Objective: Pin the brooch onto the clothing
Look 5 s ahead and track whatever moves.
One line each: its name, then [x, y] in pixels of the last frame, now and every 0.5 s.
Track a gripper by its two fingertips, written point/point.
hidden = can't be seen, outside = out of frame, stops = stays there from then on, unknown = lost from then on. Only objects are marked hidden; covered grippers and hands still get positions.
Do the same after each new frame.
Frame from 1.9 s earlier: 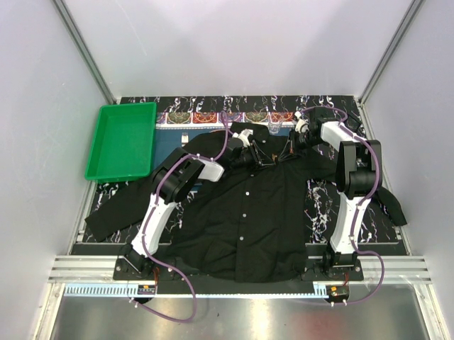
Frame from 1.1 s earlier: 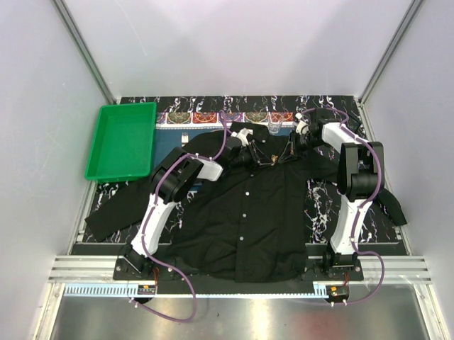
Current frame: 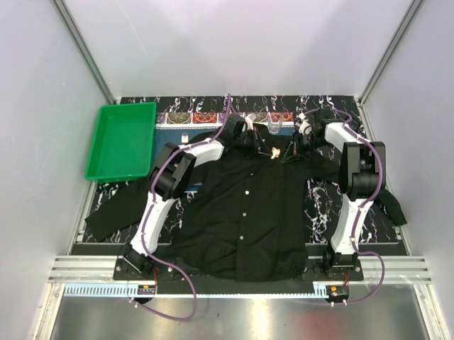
gold brooch: [275, 153] [275, 157] [275, 161] stops
left gripper: [272, 156]/[272, 154] [272, 160]/[272, 158] [272, 164]/[272, 161] [272, 164]/[272, 161] [272, 164]/[272, 161] [272, 163]/[272, 161] [274, 160]/[273, 158] [275, 161]/[275, 159] [273, 166]/[274, 161] [271, 166]/[272, 161] [272, 167]/[271, 164]
right gripper: [281, 161]/[283, 163] [285, 155]/[287, 158] [287, 151]/[289, 154] [283, 153]/[285, 155] [282, 154]/[283, 156] [281, 156]/[282, 158] [281, 158]/[283, 160] [280, 162]/[282, 164] [282, 164]/[284, 166] stops

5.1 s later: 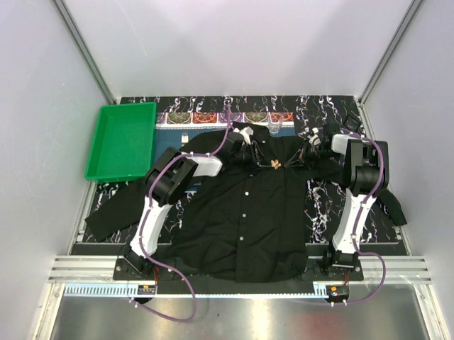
right gripper: [284, 166]/[287, 167] [284, 166]/[287, 167] [284, 166]/[287, 167] [284, 166]/[287, 167] [283, 163]/[285, 165] [281, 161]/[284, 165] [285, 159]/[288, 164] [294, 158]/[296, 159] [297, 157]/[298, 159] [290, 160]/[291, 162] [283, 160]/[285, 163]

